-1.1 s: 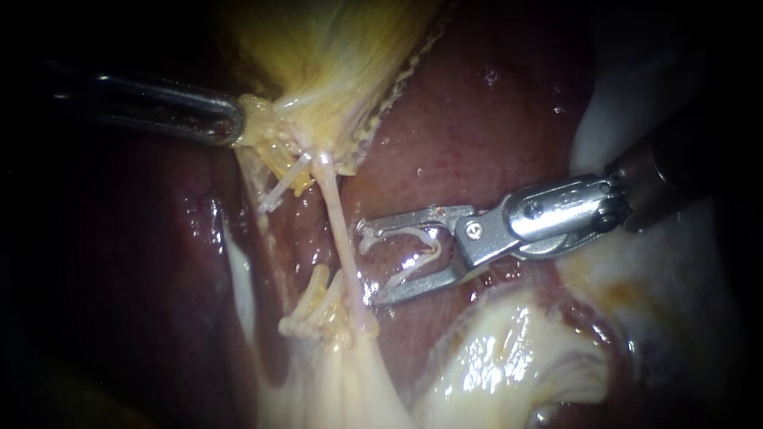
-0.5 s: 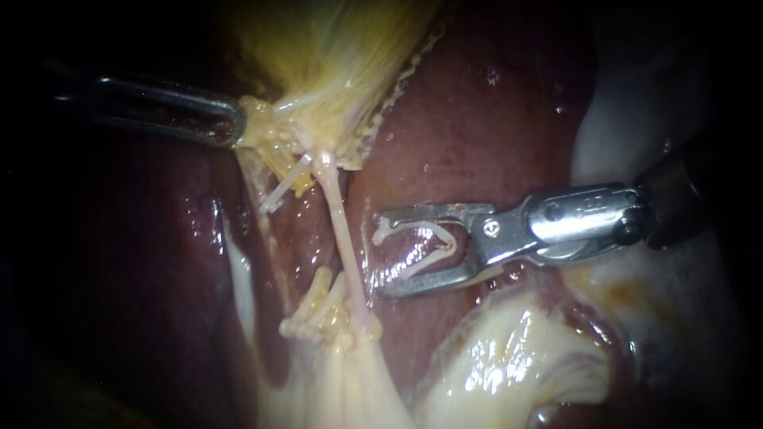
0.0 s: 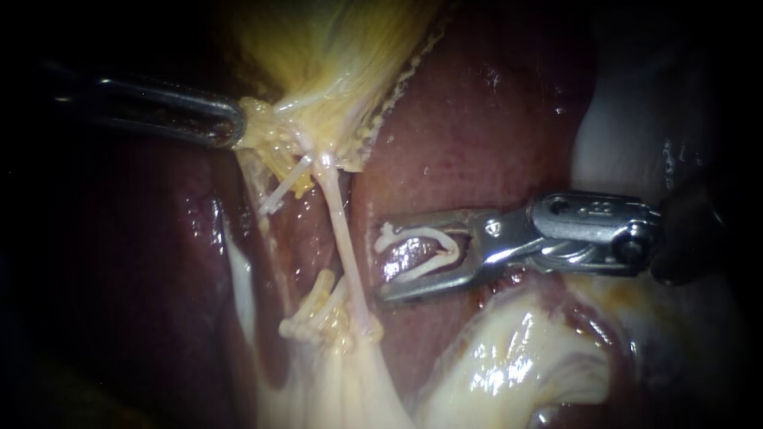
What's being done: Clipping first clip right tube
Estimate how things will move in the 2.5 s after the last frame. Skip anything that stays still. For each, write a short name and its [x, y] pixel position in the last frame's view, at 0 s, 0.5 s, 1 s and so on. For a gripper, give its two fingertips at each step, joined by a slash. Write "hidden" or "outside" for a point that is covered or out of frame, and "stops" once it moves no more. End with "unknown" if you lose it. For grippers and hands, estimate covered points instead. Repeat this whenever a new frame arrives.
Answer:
white surgical clip: [420, 253] [403, 270] [385, 288] [368, 305] [360, 314] [354, 322]
right gripper: [379, 222]/[381, 297] [363, 242]/[362, 314] [347, 263]/[343, 332] [330, 284]/[324, 349] [316, 306]/[316, 355] [304, 324]/[310, 360]

